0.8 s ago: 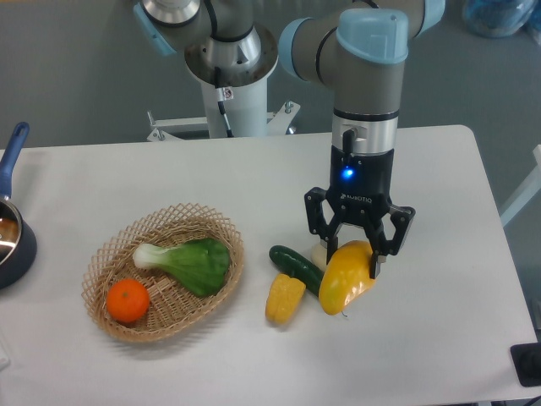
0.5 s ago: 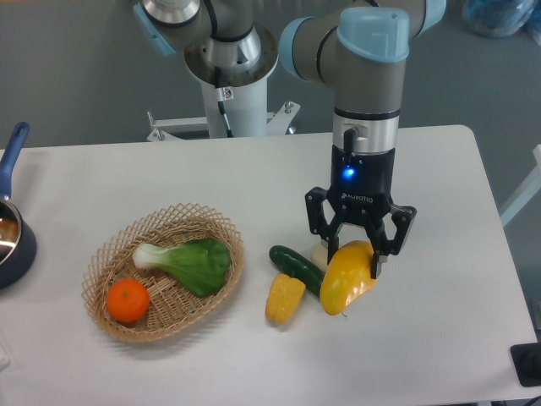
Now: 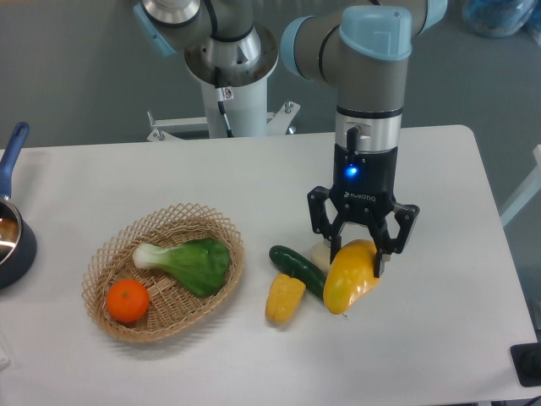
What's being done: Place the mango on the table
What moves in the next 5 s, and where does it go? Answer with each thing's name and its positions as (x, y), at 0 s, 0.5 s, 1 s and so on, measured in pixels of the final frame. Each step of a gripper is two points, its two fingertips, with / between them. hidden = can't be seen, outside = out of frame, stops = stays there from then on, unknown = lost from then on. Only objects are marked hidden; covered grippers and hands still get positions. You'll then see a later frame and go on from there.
yellow mango: (351, 276) (347, 277) (344, 277) (360, 289) (388, 313) (411, 327) (414, 327) (416, 324) (415, 324) (415, 323) (412, 320)
gripper: (376, 269)/(345, 261) (370, 277)/(340, 269) (368, 276)/(345, 263) (376, 287)/(355, 274) (407, 315)/(385, 301) (435, 325)/(412, 312) (432, 324)/(409, 311) (435, 323)/(410, 308) (438, 318)/(414, 303) (442, 319)/(410, 298) (446, 319)/(407, 293)

